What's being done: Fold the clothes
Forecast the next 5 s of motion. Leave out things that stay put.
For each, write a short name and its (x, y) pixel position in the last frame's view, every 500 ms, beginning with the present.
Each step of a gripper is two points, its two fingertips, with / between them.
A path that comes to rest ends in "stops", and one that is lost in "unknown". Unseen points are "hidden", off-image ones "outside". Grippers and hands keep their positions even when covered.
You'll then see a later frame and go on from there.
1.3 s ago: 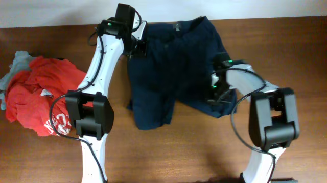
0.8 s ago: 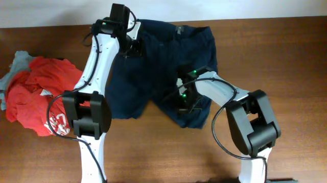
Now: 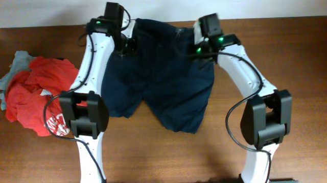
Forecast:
navy blue shorts: (161, 74) (171, 79) (181, 85) (192, 90) (180, 89) (177, 89) (177, 89) (177, 89) (177, 89) (177, 89) (181, 85)
robot's left gripper: (134, 51)/(140, 51) (133, 50)/(138, 50) (146, 51)/(152, 51) (158, 58)/(163, 59) (149, 63)/(155, 64) (149, 79)/(157, 81) (134, 86)/(145, 87) (144, 127)/(156, 129) (155, 141)/(165, 146) (148, 150)/(157, 155) (151, 150)/(151, 150)
robot's right gripper: (189, 51)/(192, 51) (197, 50)/(200, 50) (233, 65)/(236, 66) (236, 97)/(237, 97) (219, 84)/(226, 85) (232, 64)/(253, 69) (246, 65)/(267, 71) (242, 68)/(262, 74) (235, 81)/(252, 87) (233, 82)/(251, 88) (228, 91)/(235, 93)

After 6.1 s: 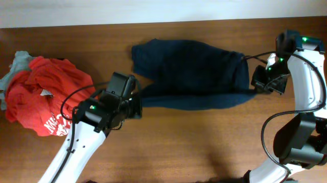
navy blue shorts: (192, 75) (193, 67) (194, 58) (194, 53) (191, 53) (190, 53) (188, 53) (187, 55) (186, 67) (189, 75) (189, 77)
robot's left gripper: (132, 106)/(132, 106) (145, 59)/(145, 59) (144, 37)/(144, 37) (126, 39)/(149, 40) (134, 35)/(157, 40) (162, 53)/(162, 53) (170, 43)/(170, 43) (160, 51)/(168, 54) (133, 33)/(158, 40) (129, 54)/(153, 61) (140, 54)/(158, 59)
robot's right gripper: (254, 93)/(255, 93) (257, 64)/(257, 64) (251, 47)/(252, 47) (233, 39)/(254, 46) (240, 37)/(264, 42) (223, 49)/(223, 49) (210, 43)/(210, 43) (210, 52)/(211, 52) (209, 73)/(209, 73) (209, 79)/(209, 79) (238, 71)/(253, 76)

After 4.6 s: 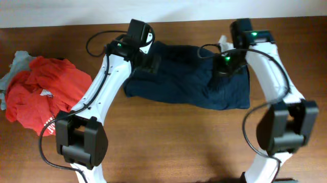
navy blue shorts: (189, 76) (189, 77) (189, 77) (189, 77) (189, 77) (189, 74) (188, 70) (190, 64) stops
robot's left gripper: (131, 57)/(155, 64) (142, 53)/(159, 58) (143, 53)/(159, 57) (138, 55)/(152, 59) (142, 59)/(149, 61) (146, 51)/(146, 51) (144, 33)/(144, 33) (145, 27)/(145, 27) (127, 39)/(148, 44) (147, 52)/(154, 54) (143, 63)/(143, 63)
robot's right gripper: (214, 74)/(215, 75) (241, 69)/(257, 74) (240, 73)/(253, 76) (238, 74)/(248, 77) (238, 73)/(241, 73) (241, 69)/(241, 69) (253, 64)/(253, 64) (250, 58)/(250, 58) (244, 53)/(264, 58) (244, 63)/(258, 71) (245, 64)/(257, 72)

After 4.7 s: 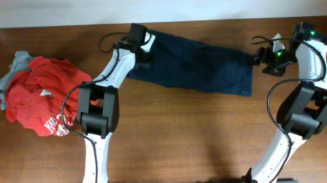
navy blue shorts: (190, 64) (189, 64) (186, 63) (180, 63) (173, 62) (162, 60) (157, 60) (180, 67) (174, 68) (163, 68) (155, 69)
robot's left gripper: (147, 58)/(147, 58) (143, 63)/(143, 63) (144, 63)/(144, 63) (145, 64)/(145, 64) (148, 65)/(148, 65) (145, 67)/(145, 67) (128, 42)/(128, 42) (139, 44)/(139, 44) (148, 49)/(148, 49) (135, 33)/(135, 33) (116, 18)/(116, 18)
robot's right gripper: (248, 63)/(261, 71) (239, 74)/(251, 82) (235, 79)/(235, 79) (243, 72)/(243, 72) (187, 61)/(187, 61) (163, 57)/(163, 57) (165, 56)/(165, 56) (218, 57)/(218, 57) (219, 51)/(219, 51) (151, 56)/(151, 56) (134, 57)/(142, 54)

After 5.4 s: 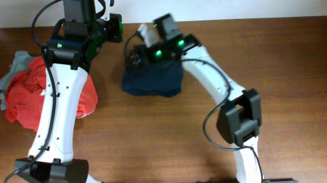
navy blue shorts: (154, 70) (154, 70) (154, 70) (155, 68) (156, 66) (156, 66) (158, 64) (161, 62) (192, 64) (267, 72) (296, 75)
robot's left gripper: (116, 20)/(116, 20) (139, 47)/(139, 47) (142, 59)/(142, 59) (145, 68)/(145, 68) (140, 66)/(140, 66) (128, 50)/(136, 49) (121, 41)/(130, 41) (120, 43)/(129, 43) (119, 43)/(129, 43) (119, 41)/(128, 42) (128, 37)/(137, 38)
robot's right gripper: (129, 60)/(145, 54) (178, 50)/(178, 50) (158, 72)/(158, 72) (160, 84)/(160, 84) (176, 72)/(178, 72) (183, 53)/(196, 54) (173, 62)/(184, 60) (169, 66)/(169, 66) (214, 58)/(214, 58) (296, 84)/(296, 84) (313, 92)/(314, 106)

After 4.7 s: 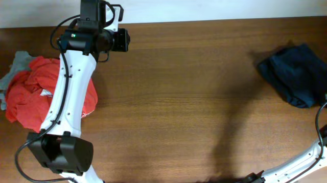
robot's left gripper: (121, 39)/(130, 39) (128, 37)/(137, 38) (127, 36)/(136, 37) (126, 36)/(136, 37) (126, 35)/(136, 36) (125, 35)/(135, 36) (123, 34)/(133, 35) (98, 37)/(121, 37) (46, 46)/(86, 44) (55, 78)/(92, 76) (56, 85)/(93, 83)
robot's right gripper: (313, 98)/(313, 98) (324, 84)/(325, 101) (306, 52)/(309, 55) (260, 70)/(260, 70) (258, 78)/(258, 78) (270, 64)/(271, 64) (273, 60)/(278, 61) (266, 35)/(292, 38) (279, 45)/(313, 46) (276, 44)/(309, 45) (281, 76)/(324, 75)

